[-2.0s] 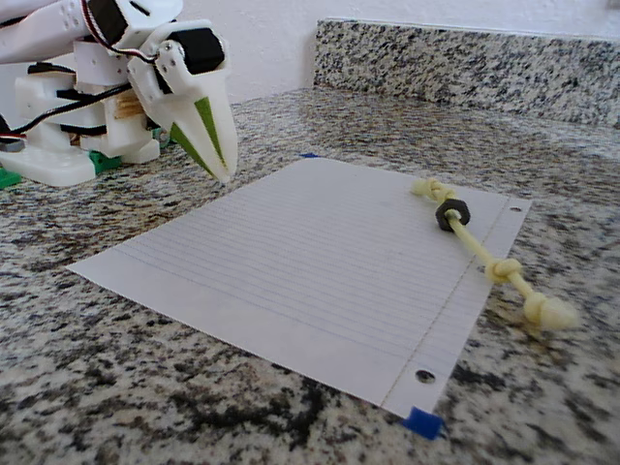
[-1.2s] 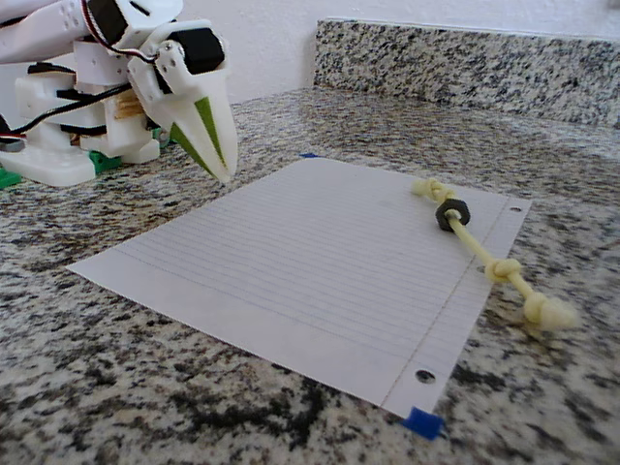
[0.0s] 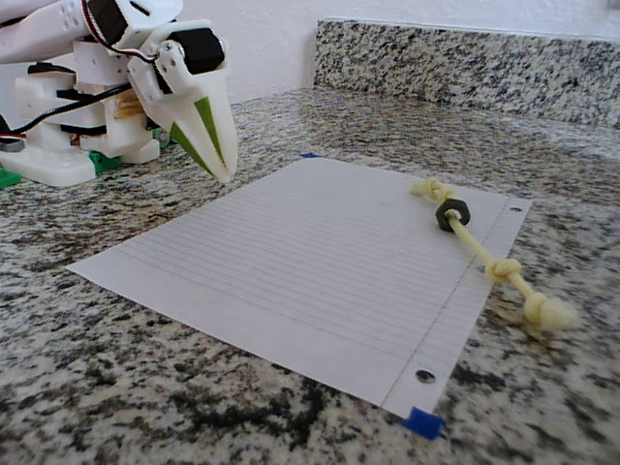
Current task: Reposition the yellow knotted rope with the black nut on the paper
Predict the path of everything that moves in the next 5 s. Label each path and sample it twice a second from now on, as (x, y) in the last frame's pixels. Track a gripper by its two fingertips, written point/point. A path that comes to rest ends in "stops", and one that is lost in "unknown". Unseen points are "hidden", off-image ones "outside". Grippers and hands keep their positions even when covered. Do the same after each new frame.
yellow knotted rope with black nut: (488, 256) (488, 256) (488, 256) (488, 256) (488, 256) (488, 256) (488, 256) (488, 256) (488, 256) (484, 253) (478, 247)
white gripper with green fingers: (224, 183)/(232, 178) (234, 168)/(243, 163) (245, 153)/(254, 148) (288, 144)/(301, 138) (331, 140)/(347, 133) (371, 156)/(390, 147) (411, 173)/(434, 162) (420, 185)/(445, 175) (422, 195)/(447, 187) (430, 192)/(452, 188) (441, 180)/(459, 181)

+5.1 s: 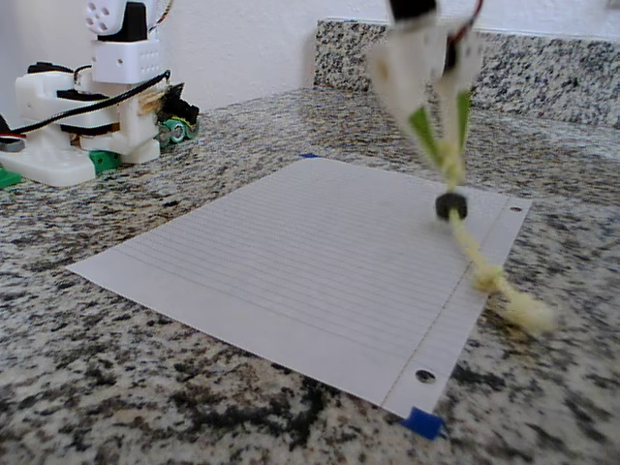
yellow knotted rope with black nut: (477, 246) (405, 210) (333, 174) (266, 155) (220, 205) (264, 203) (281, 202) (285, 206) (297, 212) (303, 218) (302, 223)
white gripper with green fingers: (443, 177)/(460, 179) outside outside outside (263, 88)/(293, 86) (302, 98)/(324, 92) (312, 112)/(337, 91) (311, 126)/(345, 89) (319, 129)/(360, 81) (313, 130)/(363, 81) (294, 135)/(355, 91)

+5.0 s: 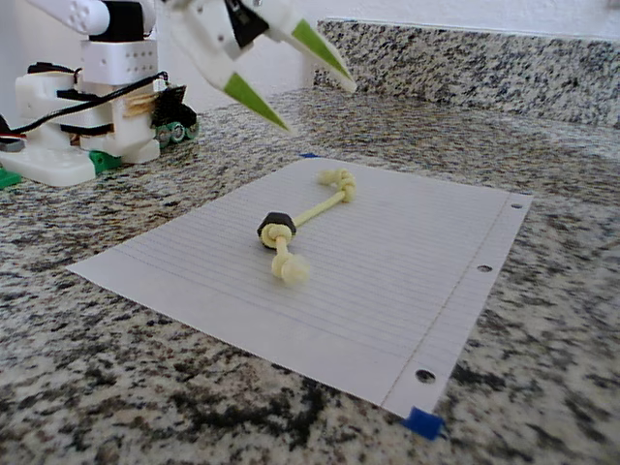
yellow knotted rope with black nut: (302, 223) (302, 223) (302, 223) (300, 218) (294, 205) (288, 192) (263, 182) (209, 179) (155, 175) (150, 177) (220, 189)
white gripper with green fingers: (294, 135)/(355, 91) (277, 182)/(339, 149) (261, 229)/(323, 207) (253, 242)/(312, 227) (257, 205)/(308, 191) (262, 168)/(304, 154) (264, 145)/(301, 133) outside outside outside (309, 113)/(321, 99)

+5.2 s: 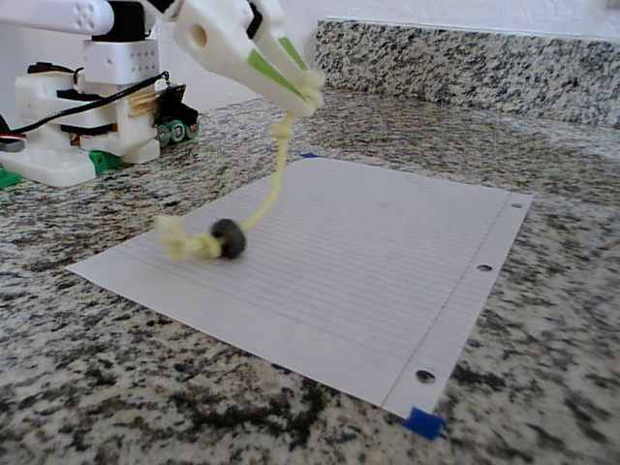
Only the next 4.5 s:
yellow knotted rope with black nut: (248, 194) (257, 200) (243, 212) (234, 219) stops
white gripper with green fingers: (309, 113)/(321, 99) (312, 126)/(326, 112) (300, 140)/(321, 124) (284, 151)/(306, 137) (263, 160)/(276, 151) (248, 166)/(256, 161) (243, 169)/(250, 165) (238, 172)/(245, 169) stops

